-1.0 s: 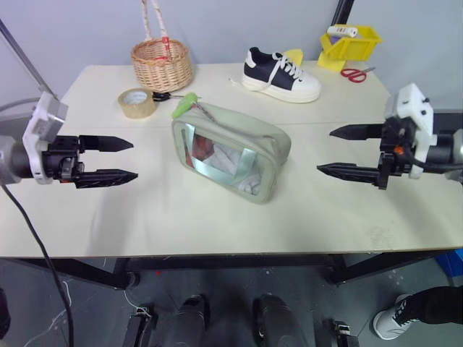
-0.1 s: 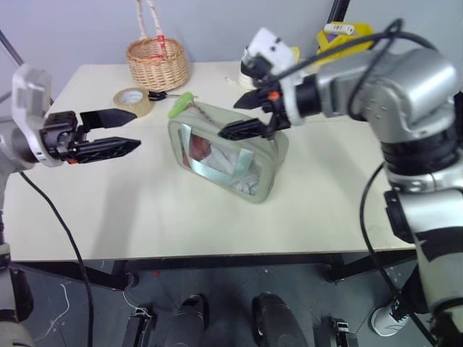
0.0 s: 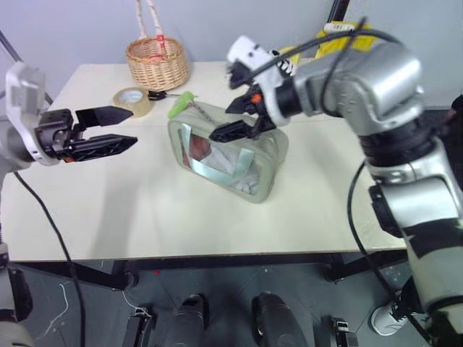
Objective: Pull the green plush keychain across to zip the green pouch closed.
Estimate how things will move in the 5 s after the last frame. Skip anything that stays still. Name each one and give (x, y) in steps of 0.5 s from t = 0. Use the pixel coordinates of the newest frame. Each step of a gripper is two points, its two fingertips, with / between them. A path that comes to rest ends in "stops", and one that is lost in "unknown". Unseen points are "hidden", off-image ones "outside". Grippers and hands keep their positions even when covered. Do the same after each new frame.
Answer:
green zippered pouch: (229, 151) (224, 154) (221, 174) (216, 173) (216, 173) (216, 173) (216, 171) stops
green plush keychain: (184, 106) (177, 113) (159, 151) (156, 145) (156, 145) (156, 145) (156, 144) (155, 143) (180, 130) (193, 131) (196, 131)
left gripper: (134, 114)/(138, 139) (131, 119)/(136, 146) (133, 117)/(138, 145) (137, 118)/(143, 146) (138, 122)/(143, 150) (142, 127)/(147, 154) (145, 136)/(148, 151) (150, 146)/(150, 150) (174, 129)/(176, 132) (157, 118)/(168, 134) (150, 128)/(160, 144)
right gripper: (224, 111)/(208, 137) (219, 131)/(213, 144) (222, 154)/(218, 166) (218, 153)/(213, 165) (234, 135)/(231, 159) (263, 153)/(261, 179) (265, 155)/(261, 173) (267, 157)/(260, 168) (266, 155)/(259, 167) (265, 154)/(258, 165) (253, 144)/(246, 161)

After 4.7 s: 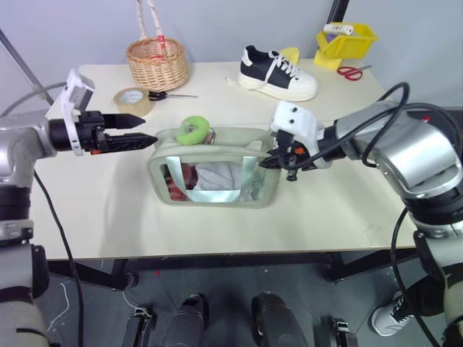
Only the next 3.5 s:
green zippered pouch: (214, 168) (216, 168) (218, 168) (220, 169) (221, 168) (225, 166) (223, 164) (221, 163)
green plush keychain: (195, 132) (197, 131) (199, 131) (200, 130) (216, 125) (311, 132) (302, 150) (293, 168)
left gripper: (146, 121)/(158, 140) (152, 132)/(162, 146) (159, 144)/(165, 153) (164, 154)/(168, 159) stops
right gripper: (265, 153)/(258, 165) (245, 138)/(238, 158) (226, 123)/(217, 151) (210, 113)/(201, 143) (223, 121)/(220, 129) (315, 131)/(311, 137) (316, 135)/(306, 149) (317, 140)/(301, 160)

